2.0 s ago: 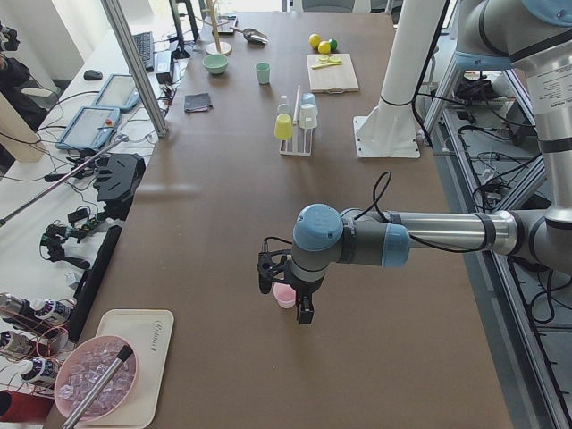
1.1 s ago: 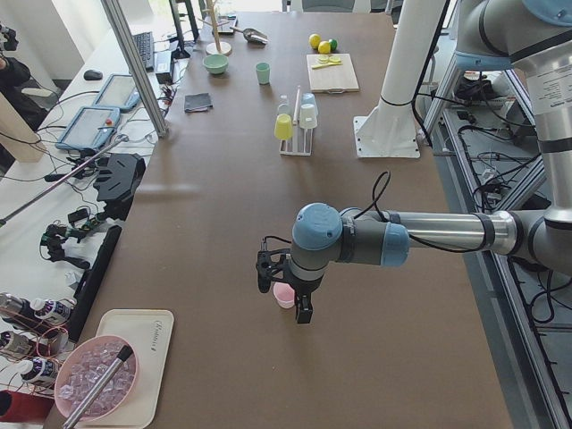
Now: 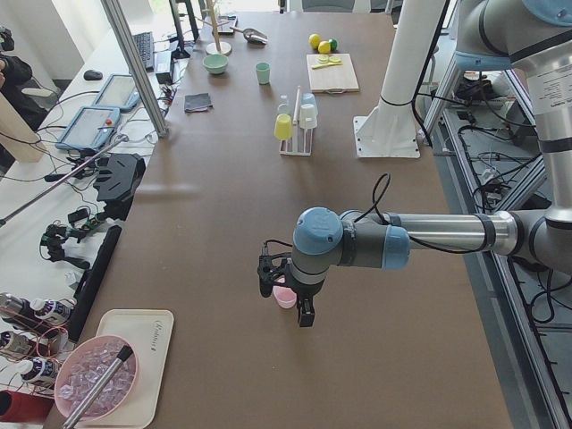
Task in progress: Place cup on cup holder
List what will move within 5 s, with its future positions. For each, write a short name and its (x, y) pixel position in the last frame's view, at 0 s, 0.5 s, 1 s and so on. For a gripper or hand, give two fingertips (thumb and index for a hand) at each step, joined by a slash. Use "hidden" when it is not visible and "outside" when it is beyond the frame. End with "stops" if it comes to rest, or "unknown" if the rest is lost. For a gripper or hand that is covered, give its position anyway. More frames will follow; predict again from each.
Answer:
robot's left gripper: (301, 320)/(298, 286) (303, 325)/(299, 291) (300, 323)/(295, 289) (253, 300)/(253, 269) (245, 283)/(250, 256) (249, 288)/(258, 262) (259, 296)/(268, 271) (265, 295)/(275, 272) (271, 297)/(281, 274) (278, 303)/(289, 280) (282, 304)/(294, 281)
robot's right gripper: (281, 15)/(279, 8) (276, 19)/(273, 10) (270, 26)/(265, 17) (261, 37)/(255, 28) (248, 56)/(242, 46) (244, 72)/(235, 62) (253, 82)/(242, 73) (261, 84)/(248, 77) (268, 85)/(254, 78) (270, 82)/(256, 76) (271, 80)/(257, 75)

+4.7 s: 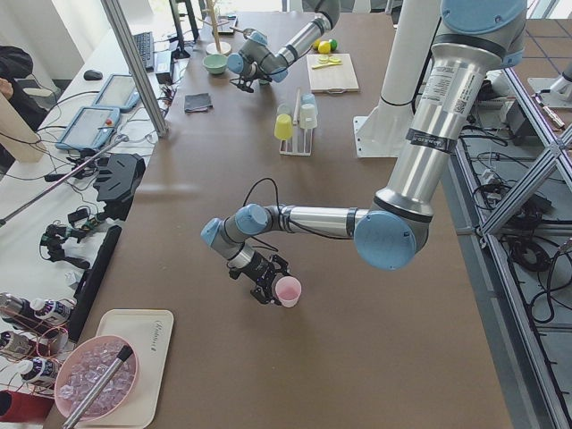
pink cup: (288, 292) (288, 292) (289, 291) (289, 291) (290, 291) (290, 291) (291, 292) (286, 288) (275, 273) (261, 251) (247, 229)
green cup: (263, 73) (263, 73) (263, 73) (262, 68) (261, 61) (259, 54) (262, 44) (264, 37) (266, 32) stops
hand on the right: (12, 89)/(9, 97) (12, 89)/(9, 97) (12, 89)/(10, 97) (12, 88)/(9, 96) (10, 86)/(8, 95) (9, 84)/(6, 93) (11, 83)/(9, 93) (10, 81)/(7, 90) (7, 79)/(4, 88) outside outside
robot's left gripper: (280, 304)/(292, 281) (283, 304)/(296, 282) (285, 306)/(298, 283) (286, 306)/(299, 284) (286, 307)/(300, 285) (288, 308)/(301, 286) (292, 309)/(302, 292) (288, 307)/(298, 291) (269, 289)/(282, 273) (258, 271)/(272, 257) (242, 243)/(257, 231)
robot's right gripper: (270, 81)/(257, 75) (272, 80)/(258, 74) (273, 79)/(259, 74) (273, 77)/(260, 72) (271, 74)/(261, 70) (267, 62)/(257, 58) (269, 47)/(259, 43) (275, 43)/(266, 39) (273, 35)/(263, 31) stops

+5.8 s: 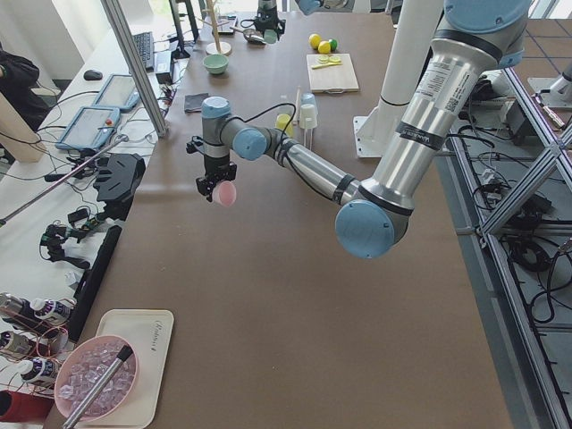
pink cup: (224, 193) (234, 151) (241, 126) hidden hidden (296, 106) (299, 110) (304, 114) (307, 118) (307, 120) (307, 128)
green cup: (270, 36) (269, 40) (268, 41) (266, 42) (263, 46) (263, 52) (265, 58) (267, 65) (269, 72) (271, 79) (275, 86)
hand on the right: outside (9, 65)/(2, 72) (26, 84)/(25, 91) (44, 97)/(47, 104) (36, 87)/(37, 92) (10, 64)/(6, 69) (5, 62)/(1, 66) stops
robot's left gripper: (210, 201)/(225, 193) (217, 153)/(230, 144) (223, 126)/(235, 115) (240, 110)/(254, 100) (266, 104)/(279, 94) (286, 98)/(299, 89) (293, 98)/(306, 91) (297, 104)/(310, 98) (297, 105)/(310, 99) (297, 108)/(310, 102) (296, 112)/(310, 106)
robot's right gripper: (278, 41)/(265, 40) (277, 47)/(264, 46) (276, 51)/(262, 50) (273, 51)/(259, 49) (266, 56)/(252, 54) (266, 60)/(252, 58) (263, 60)/(250, 58) (264, 66)/(251, 64) (269, 77)/(257, 76) (272, 85)/(259, 84) (276, 92)/(263, 90)

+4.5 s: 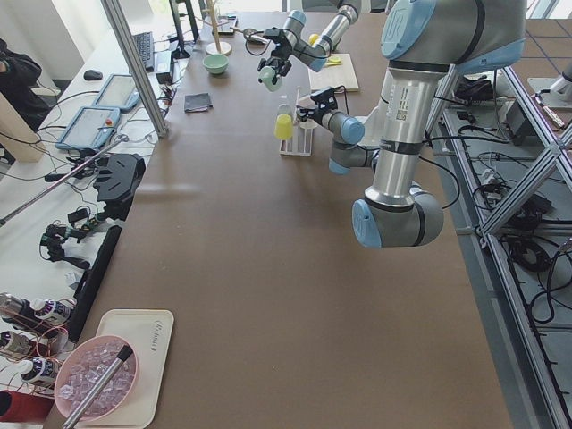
green cup: (271, 79) (275, 85) (277, 89) (279, 90) (281, 92) (282, 95) (282, 99) stops
hand on the right: (4, 63)/(1, 69) (4, 63)/(1, 69) (4, 63)/(1, 69) (4, 63)/(1, 69) (4, 63)/(1, 69) (4, 63)/(1, 68) (4, 63)/(1, 68) (4, 61)/(1, 66) (4, 59)/(1, 64) (5, 57)/(1, 60) (11, 52)/(4, 53)
robot's left gripper: (297, 108)/(310, 102) (296, 111)/(310, 106) (291, 111)/(310, 105) (284, 102)/(303, 96) (263, 113)/(282, 107) (243, 141)/(261, 133) (237, 169)/(254, 161) (228, 184)/(246, 172) (229, 223)/(243, 203) (271, 283)/(276, 255) (278, 292)/(276, 263)
robot's right gripper: (271, 85)/(259, 83) (276, 92)/(263, 90) (280, 97)/(267, 96) (283, 100)/(271, 98) (285, 100)/(272, 98) (288, 98)/(270, 96) (285, 96)/(268, 94) (276, 84)/(259, 82) (258, 67)/(246, 62) (257, 59)/(252, 50) (266, 44)/(266, 36)

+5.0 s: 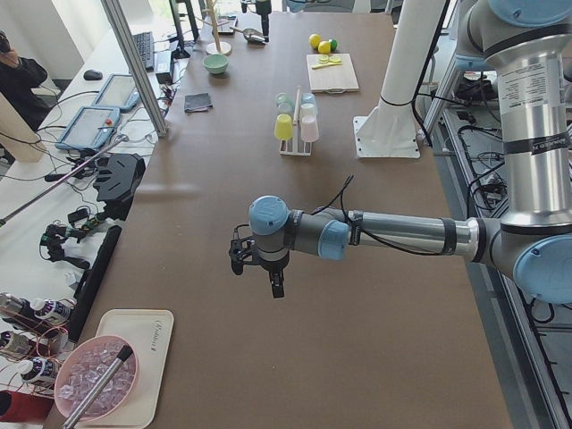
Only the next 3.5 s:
hand on the right: (12, 52)/(4, 53) (47, 94)/(51, 98) outside outside outside outside outside outside
robot's left gripper: (278, 293)/(276, 264) (285, 309)/(281, 279) (287, 328)/(284, 296) (266, 309)/(264, 278) (265, 307)/(263, 276) (264, 317)/(262, 286) (252, 316)/(253, 285) (251, 315)/(253, 284)
robot's right gripper: (266, 44)/(266, 35) (280, 31)/(283, 22) (293, 16)/(296, 9) (295, 11)/(298, 4) stops

